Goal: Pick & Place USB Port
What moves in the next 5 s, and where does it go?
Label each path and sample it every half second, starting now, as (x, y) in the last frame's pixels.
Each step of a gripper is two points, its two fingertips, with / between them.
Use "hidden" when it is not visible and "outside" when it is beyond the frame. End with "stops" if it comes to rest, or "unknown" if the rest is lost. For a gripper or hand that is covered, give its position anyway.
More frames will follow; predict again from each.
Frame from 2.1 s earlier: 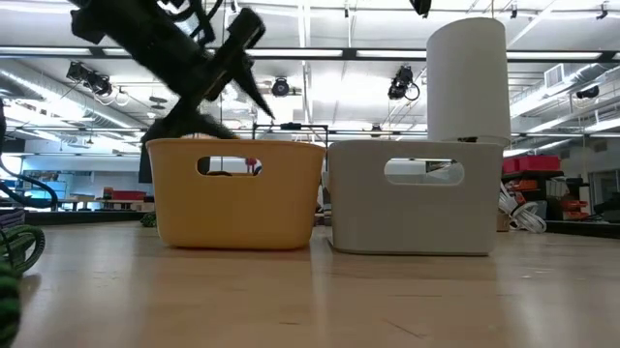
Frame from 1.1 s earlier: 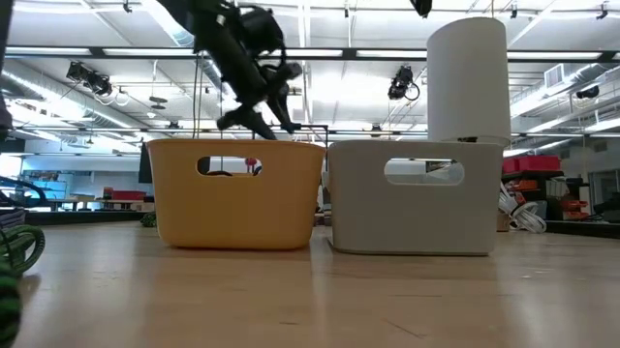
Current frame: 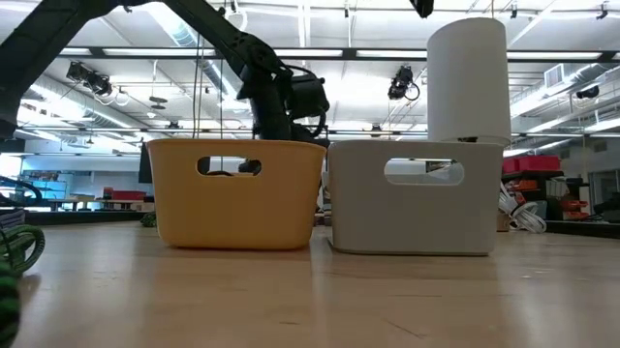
dark blue coiled USB cable: hidden hidden (306, 219) hidden (308, 62) hidden hidden hidden hidden hidden (389, 17)
robot's left gripper: (286, 205)/(301, 202) (285, 220)/(300, 218) (288, 221)/(290, 220) (301, 190)/(302, 190) (302, 60)/(302, 59) outside outside outside outside outside outside
robot's right gripper: outside outside outside outside outside outside outside outside outside outside (351, 2)/(352, 7)

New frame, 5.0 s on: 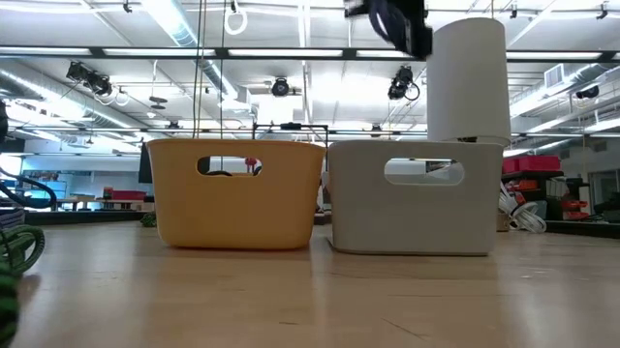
dark blue coiled USB cable: (389, 17) (399, 123) (396, 155) hidden hidden hidden hidden hidden hidden hidden hidden
robot's left gripper: outside outside outside outside (227, 42)/(230, 39) (218, 105)/(218, 104) (197, 168)/(206, 168) (206, 177)/(216, 178) (180, 195)/(192, 198) (206, 204)/(218, 205) (206, 205)/(217, 205)
robot's right gripper: (351, 2)/(352, 7) (363, 104)/(365, 108) (371, 123)/(383, 145) (353, 107)/(370, 139) (334, 27)/(339, 62) (332, 15)/(335, 49) (330, 7)/(332, 42) (331, 4)/(332, 39) outside/(334, 30) outside/(336, 26) outside/(336, 26)

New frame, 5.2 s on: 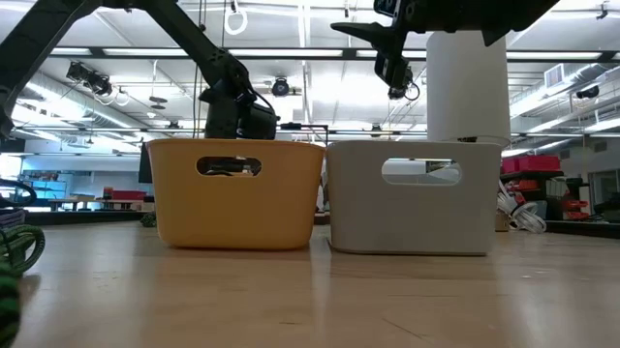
magenta coiled USB cable: hidden hidden hidden (252, 115) hidden hidden hidden hidden hidden (354, 39) (391, 102)
robot's left gripper: (205, 207)/(217, 208) (203, 223)/(215, 224) (210, 222)/(213, 222) (250, 131)/(252, 130) outside outside outside outside outside outside outside
robot's right gripper: outside/(336, 25) outside/(337, 23) outside/(338, 25) (337, 2)/(335, 38) outside outside outside outside outside (339, 27)/(339, 30) (381, 103)/(382, 104)

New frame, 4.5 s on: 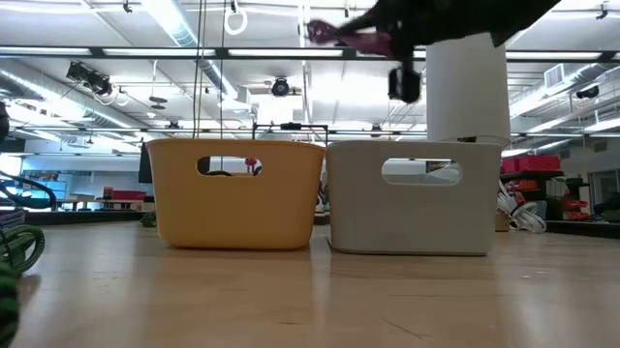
magenta coiled USB cable: (354, 39) (391, 102) (395, 120) (406, 138) hidden hidden hidden hidden hidden hidden hidden
robot's left gripper: outside outside outside outside outside (169, 71)/(192, 65) (136, 136)/(165, 136) (143, 175)/(170, 173) (140, 202)/(166, 202) (143, 221)/(168, 223) (163, 224)/(166, 224)
robot's right gripper: (339, 27)/(339, 30) (381, 103)/(382, 104) (385, 119)/(386, 121) (389, 141)/(394, 147) (370, 120)/(393, 151) (343, 33)/(351, 68) outside outside stops

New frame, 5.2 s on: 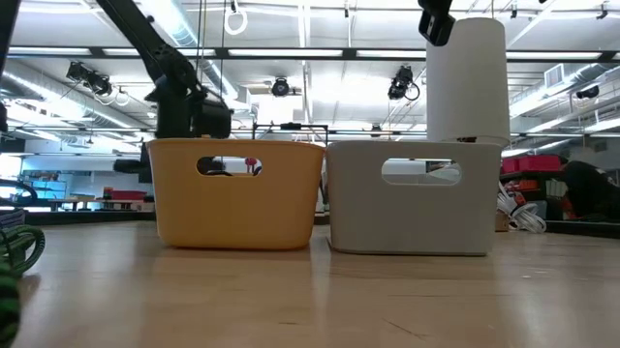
green coiled USB cable: hidden (235, 90) hidden hidden hidden hidden hidden hidden (384, 26) (394, 109) hidden
robot's left gripper: (169, 214)/(171, 214) (239, 96)/(241, 95) outside outside outside outside outside outside outside outside outside
robot's right gripper: outside outside/(380, 1) outside outside outside outside outside outside (379, 17)/(379, 19) (370, 109)/(371, 110) (388, 139)/(392, 144)

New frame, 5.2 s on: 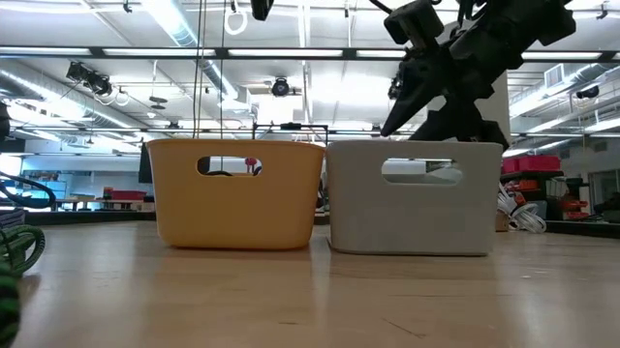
purple coiled USB cable: (8, 219) (8, 219) (8, 219) (8, 219) (8, 219) (8, 219) (8, 219) (27, 226) (115, 83) hidden hidden
robot's left gripper: outside outside (192, 56)/(209, 31) (106, 68)/(142, 57) outside/(50, 105) outside outside/(8, 235) outside (70, 133)/(74, 133) outside outside
robot's right gripper: (385, 135)/(399, 152) (366, 97)/(379, 124) (385, 42)/(389, 65) outside/(409, 23) outside/(419, 5) outside outside outside outside/(421, 0) outside/(415, 8) outside

